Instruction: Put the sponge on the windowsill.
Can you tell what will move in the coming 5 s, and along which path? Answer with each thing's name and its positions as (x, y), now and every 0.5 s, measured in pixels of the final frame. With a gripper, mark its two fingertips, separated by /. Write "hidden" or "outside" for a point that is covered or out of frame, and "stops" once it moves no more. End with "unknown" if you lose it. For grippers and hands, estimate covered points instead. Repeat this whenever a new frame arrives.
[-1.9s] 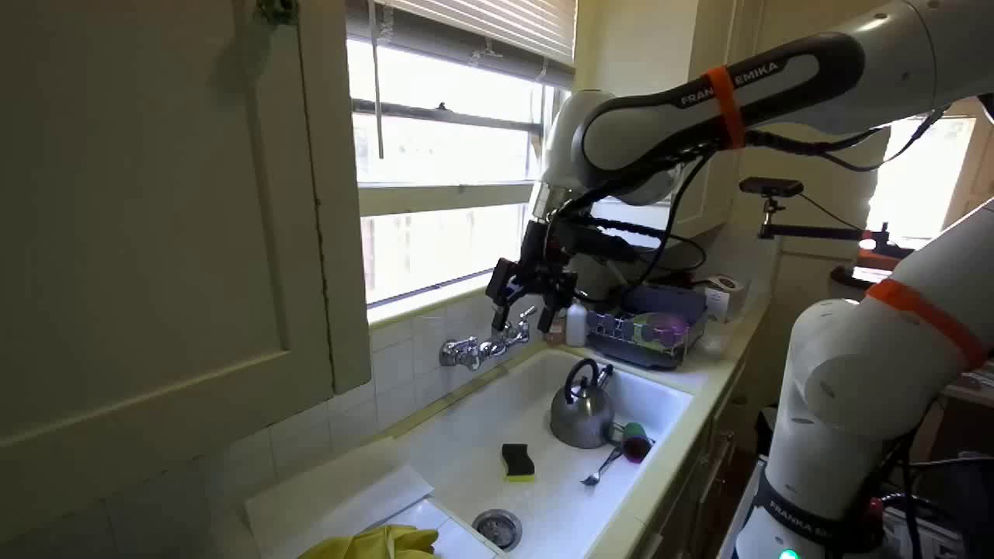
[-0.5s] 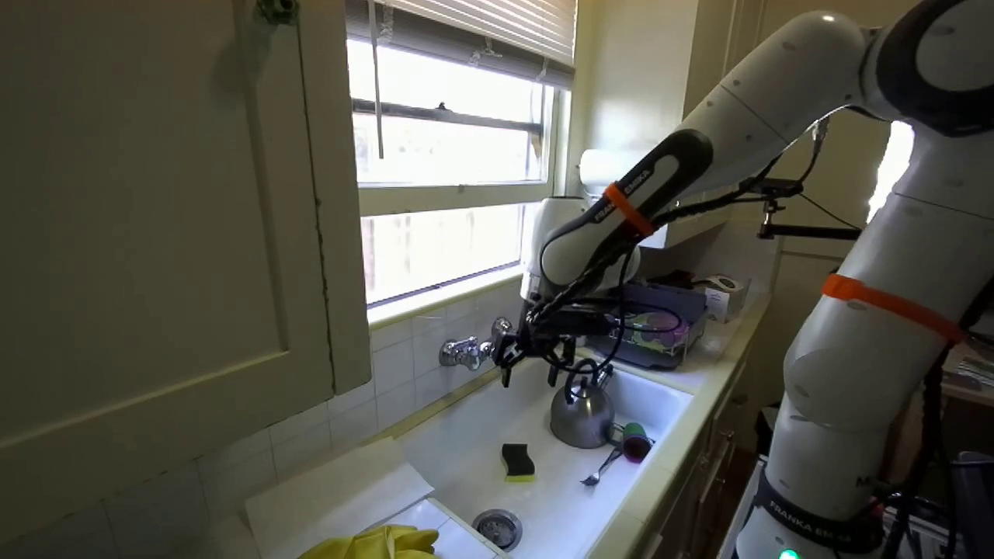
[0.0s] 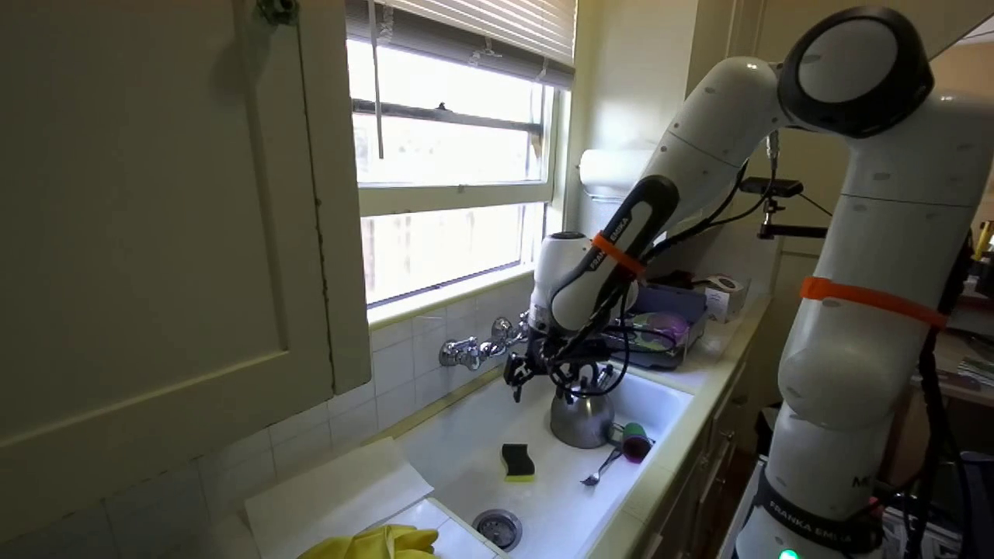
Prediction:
gripper: (556, 396)/(517, 399) (572, 398)/(537, 403) (571, 404)/(535, 406) (567, 406)/(532, 410) (560, 405)/(529, 414) (562, 408)/(532, 419) (560, 410)/(530, 421) (544, 419)/(515, 431) (541, 434)/(511, 444) (538, 442)/(508, 450) (534, 449)/(505, 456)

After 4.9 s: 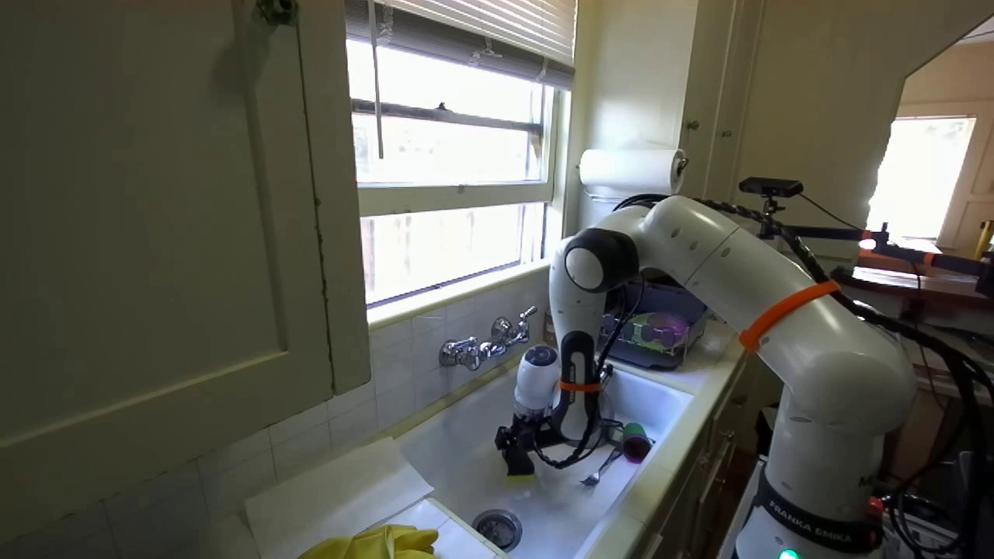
green and yellow sponge: (517, 461) (517, 461) (517, 461) (524, 450) (532, 439) (539, 427) (543, 402) (538, 366) (532, 338) (529, 325) (522, 309)
gripper: (535, 447)/(506, 455) (531, 455)/(501, 463) (524, 460)/(502, 466) (521, 455)/(515, 457) (529, 443)/(529, 443) (535, 438)/(535, 438) (541, 411)/(541, 411) (536, 378)/(536, 378) (530, 345)/(530, 345) (527, 338)/(527, 338) (522, 311)/(522, 311)

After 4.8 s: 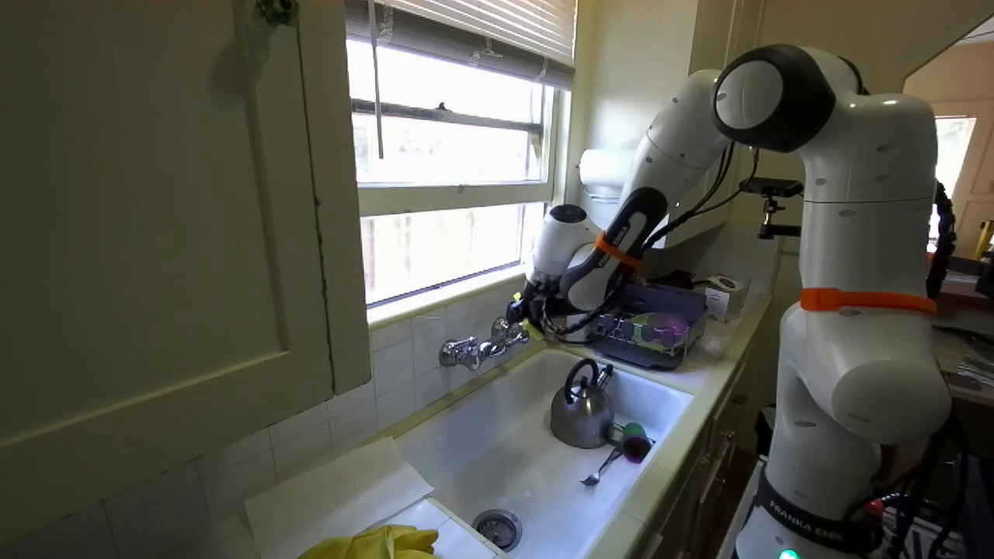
green and yellow sponge: (528, 317) (512, 297) (497, 278) (489, 271) (482, 269) (480, 272) (477, 271) (468, 269) (461, 270) stops
gripper: (526, 328)/(526, 328) (515, 296)/(515, 296) (498, 283)/(498, 283) (489, 275)/(489, 275) (480, 276)/(480, 276) (478, 277)/(478, 277) (476, 276)/(476, 276) (466, 276)/(466, 276) (459, 276)/(459, 276) (456, 277)/(453, 277) (463, 272)/(444, 276)

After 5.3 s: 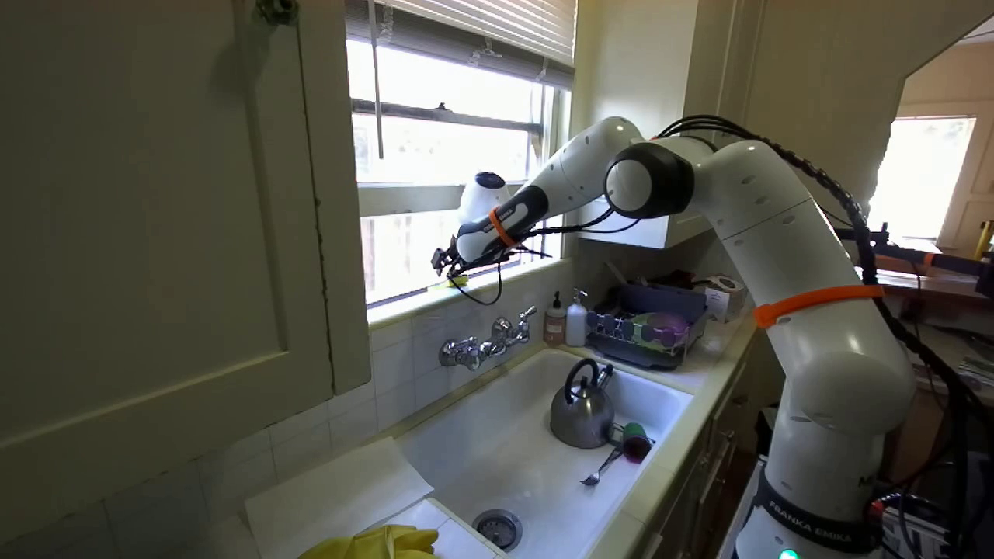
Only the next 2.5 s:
gripper: (467, 268)/(440, 274) (467, 268)/(440, 274) (469, 266)/(442, 272) (484, 263)/(457, 267) (512, 264)/(484, 267) (526, 272)/(500, 276)

